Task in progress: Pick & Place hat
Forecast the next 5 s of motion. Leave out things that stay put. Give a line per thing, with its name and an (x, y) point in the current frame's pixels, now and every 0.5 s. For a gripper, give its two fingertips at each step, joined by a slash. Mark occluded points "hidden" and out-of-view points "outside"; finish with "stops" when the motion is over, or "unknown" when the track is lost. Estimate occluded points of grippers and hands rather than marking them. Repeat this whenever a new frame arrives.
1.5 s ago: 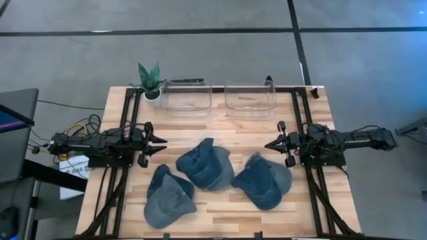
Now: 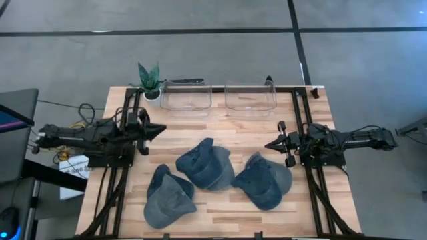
gray baseball cap: (168, 203) (168, 203) (168, 203) (168, 203) (168, 203) (168, 204) (167, 207) (167, 210) (163, 212) (169, 205) (187, 171)
blue denim cap: (169, 188) (169, 188) (169, 188) (169, 188) (169, 188) (169, 189) (169, 190) (169, 191) (168, 195) stops
robot's left gripper: (168, 126)/(168, 126) (202, 137)/(202, 137) (183, 160)/(183, 160) (160, 175)/(162, 178) (150, 180)/(152, 185) (158, 179)/(159, 184) (167, 173)/(168, 178) (166, 184)/(167, 189) (161, 191)/(161, 195) (170, 189)/(170, 189) (183, 154)/(183, 154)

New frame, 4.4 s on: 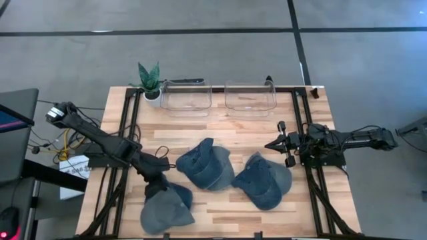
gray baseball cap: (165, 210) (183, 185) (202, 114) (196, 94) (193, 90) (188, 92) (181, 95) (173, 98) stops
robot's left gripper: (167, 190)/(167, 190) (178, 169)/(178, 169) (194, 101)/(194, 101) (195, 81)/(195, 81) (196, 76)/(196, 76) (180, 82)/(182, 84) (173, 70)/(179, 75) (176, 66)/(182, 72) (202, 97)/(205, 104) (196, 115)/(201, 120) (187, 132)/(192, 137)

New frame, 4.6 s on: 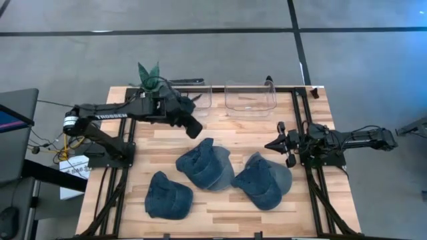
blue denim cap: (259, 184) (259, 184) (259, 184) (259, 184) (259, 184) (260, 191) (256, 160) (250, 120) (245, 92) stops
robot's left gripper: (193, 119)/(198, 124) (184, 132)/(188, 137) (173, 126)/(177, 131) (173, 124)/(177, 130) (175, 123)/(179, 128) (175, 123)/(179, 128) (177, 121)/(180, 126) (178, 115)/(182, 120) (178, 114)/(182, 119) (178, 112)/(181, 117) (177, 110)/(181, 115)
robot's right gripper: (264, 147)/(264, 147) (265, 140)/(265, 140) (257, 138)/(257, 138) (272, 158)/(275, 155) (262, 169)/(268, 161) (260, 175)/(262, 172) (260, 162)/(260, 162) (265, 103)/(265, 103) (254, 79)/(254, 79) (253, 82)/(253, 82) (255, 84)/(256, 84)

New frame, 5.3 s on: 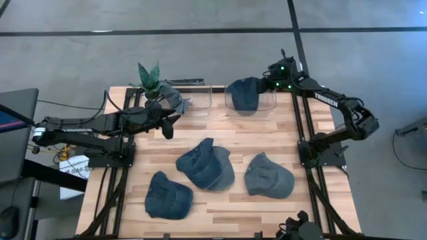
blue denim cap: (200, 164) (200, 164) (200, 164) (200, 164) (201, 164) (202, 164) (206, 155) (210, 139) (211, 141) (214, 141) (218, 137)
robot's left gripper: (177, 111)/(181, 115) (178, 112)/(182, 117) (193, 125)/(196, 130) (181, 154)/(186, 158) (182, 164)/(187, 169) (187, 167)/(189, 169) (196, 152)/(196, 152) (205, 137)/(205, 137) (204, 136)/(204, 136) (201, 135)/(201, 135) (200, 134)/(200, 134)
robot's right gripper: (256, 81)/(259, 80) (263, 81)/(268, 78) (268, 115)/(271, 110) (261, 126)/(264, 119) (262, 129)/(264, 122) (261, 129)/(264, 122) (256, 129)/(259, 122) (237, 136)/(237, 128) (230, 126)/(225, 118) (236, 134)/(226, 127) (231, 133)/(229, 132)

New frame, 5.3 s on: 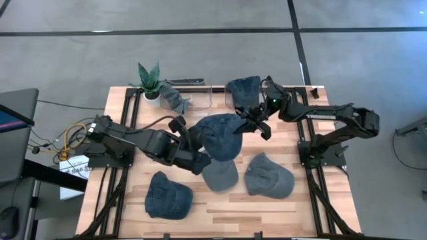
blue denim cap: (220, 135) (232, 121) (244, 106) (253, 91) (240, 88) (243, 89) stops
robot's left gripper: (202, 135)/(202, 135) (210, 130)/(214, 135) (221, 123)/(225, 130) (225, 129)/(227, 131) (208, 124)/(209, 125) (204, 122)/(205, 124) (205, 122)/(206, 123) (203, 121)/(207, 125) (199, 126)/(205, 130) (188, 152)/(196, 154) (193, 162)/(201, 163)
robot's right gripper: (234, 132)/(233, 131) (249, 121)/(249, 121) (262, 104)/(262, 104) (256, 90)/(256, 90) (241, 85)/(241, 85) (251, 86)/(251, 86) (252, 92)/(253, 90) (258, 83)/(264, 74) (262, 98)/(266, 89) (261, 121)/(264, 112) (261, 133)/(263, 123)

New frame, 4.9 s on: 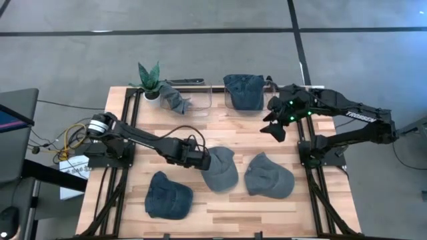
gray baseball cap: (173, 98) (173, 98) (173, 98) (173, 98) (173, 98) (173, 98) (173, 98) (176, 97) (182, 96) (188, 94) (192, 93)
gray baseball cap: (217, 168) (226, 171) (217, 163) (204, 152) (190, 141) (188, 145) (185, 150) stops
robot's left gripper: (191, 162)/(199, 163) (210, 165)/(215, 166) (222, 157)/(222, 158) (215, 131)/(215, 131) (190, 132)/(190, 132) (182, 144)/(182, 144) (178, 153)/(178, 153) (174, 155)/(174, 155) (175, 154)/(175, 154) (176, 152)/(176, 152) (177, 151)/(177, 151)
robot's right gripper: (261, 131)/(263, 122) (261, 138)/(263, 127) (265, 138)/(268, 128) (266, 135)/(270, 124) (255, 128)/(260, 118) (223, 122)/(225, 111) (194, 117)/(192, 106) (186, 115)/(183, 105) (188, 86)/(188, 86) (189, 80)/(189, 80) (204, 88)/(205, 86)

